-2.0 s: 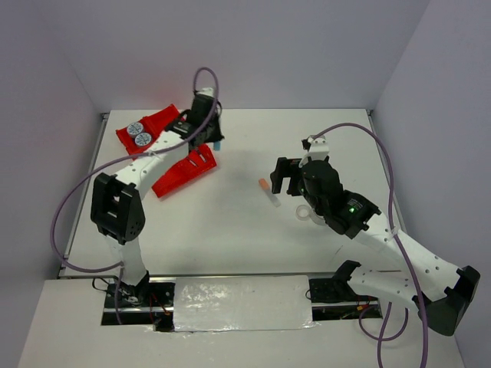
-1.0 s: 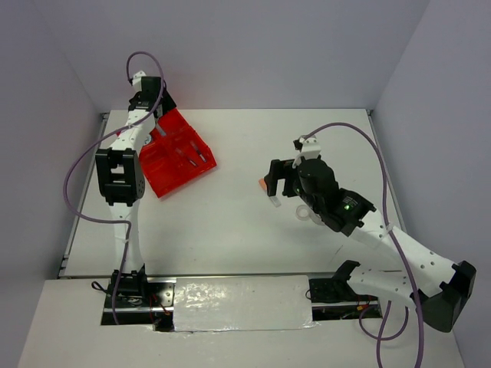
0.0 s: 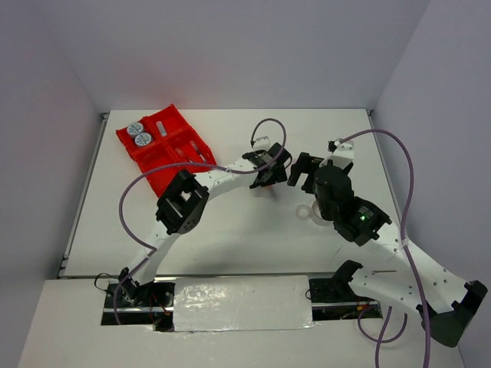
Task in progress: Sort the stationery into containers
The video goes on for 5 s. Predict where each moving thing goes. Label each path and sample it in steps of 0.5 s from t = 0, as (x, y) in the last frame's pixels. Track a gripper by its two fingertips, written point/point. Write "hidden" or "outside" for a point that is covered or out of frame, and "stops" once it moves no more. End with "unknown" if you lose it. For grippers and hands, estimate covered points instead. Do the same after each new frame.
orange highlighter: (269, 192) (269, 192) (268, 192) (237, 181) (172, 110) (165, 118) (169, 121) (172, 123) (172, 123) (172, 123) hidden
robot's left gripper: (257, 183)/(278, 178) (260, 186)/(278, 183) (268, 188)/(275, 188) (236, 177)/(243, 177) (162, 102)/(168, 98) (154, 109)/(163, 103) (168, 121)/(189, 113) (260, 120)/(276, 134) (288, 140)/(295, 159) (301, 140)/(308, 159) (280, 128)/(294, 144)
robot's right gripper: (293, 164)/(322, 170) (292, 166)/(320, 171) (293, 167)/(321, 172) (290, 167)/(318, 170) (285, 169)/(313, 171) (281, 171)/(308, 172) (281, 171)/(308, 173) (301, 164)/(326, 176) (321, 165)/(345, 178) (312, 176)/(336, 183) (308, 172)/(332, 183)

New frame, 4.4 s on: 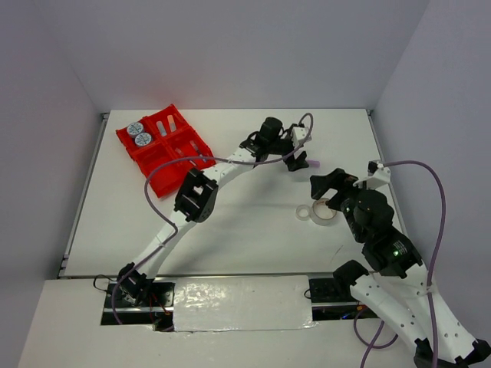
pink highlighter: (305, 163) (305, 163) (305, 163) (305, 163) (305, 162) (305, 161) (285, 161) (264, 158) (236, 140) (209, 121) (180, 118)
robot's left gripper: (302, 146)/(308, 165) (280, 150)/(292, 166) (218, 54)/(249, 62) (181, 134)/(211, 137) (196, 139)/(224, 144) (198, 139)/(226, 145) (240, 175)/(258, 181) (252, 168)/(266, 175) (256, 169)/(259, 171) (225, 146)/(229, 146) (170, 110)/(174, 107)
robot's right gripper: (312, 175)/(336, 183) (311, 174)/(335, 184) (302, 145)/(320, 163) (302, 157)/(312, 175) (310, 152)/(318, 165) (306, 156)/(311, 160) (286, 150)/(292, 153) (262, 154)/(268, 155) (255, 153)/(260, 154) (278, 140)/(298, 148) (280, 157)/(299, 165)

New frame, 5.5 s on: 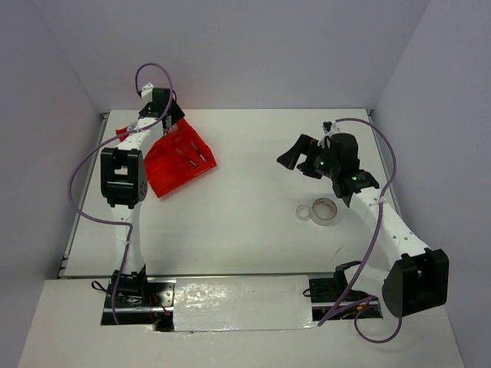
large tape roll: (324, 212) (324, 212) (324, 212) (324, 212) (325, 205) (250, 144) (164, 153) (159, 168) hidden (160, 171) (160, 171)
robot's left gripper: (160, 126)/(177, 114) (208, 114)/(232, 108) (308, 184)/(326, 199) (314, 192)/(325, 206) (322, 195)/(322, 195) (243, 140)/(244, 140) (142, 157)/(142, 157) (141, 167)/(151, 160) (173, 154)/(195, 146) (282, 188)/(300, 194) (289, 200)/(303, 206)
robot's right gripper: (279, 158)/(298, 165) (308, 153)/(331, 162) (339, 162)/(363, 172) (331, 164)/(356, 172) (329, 164)/(355, 172) (329, 163)/(354, 170) (312, 160)/(336, 167) (309, 160)/(333, 166) (306, 161)/(330, 168) (334, 161)/(359, 173) (333, 163)/(359, 174)

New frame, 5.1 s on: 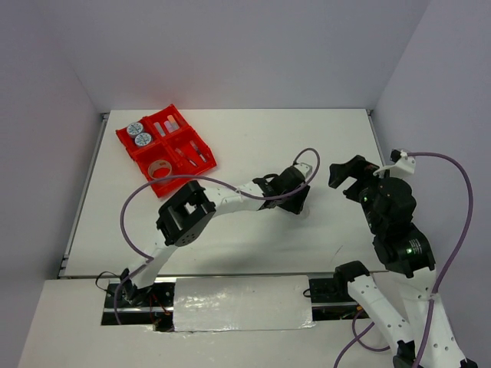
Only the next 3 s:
small clear tape roll: (303, 212) (263, 192) (204, 169) (162, 159) (161, 171) stops
robot's left gripper: (289, 202)/(302, 208) (281, 200)/(281, 200) (155, 139)/(155, 138) (155, 158)/(157, 157) (146, 166)/(161, 159) (136, 157)/(161, 146) (117, 187)/(148, 178)
robot's right gripper: (332, 163)/(358, 174) (327, 163)/(353, 173) (306, 166)/(330, 172) (300, 166)/(324, 171) (297, 167)/(321, 172) (293, 170)/(319, 173) (322, 176)/(349, 178)

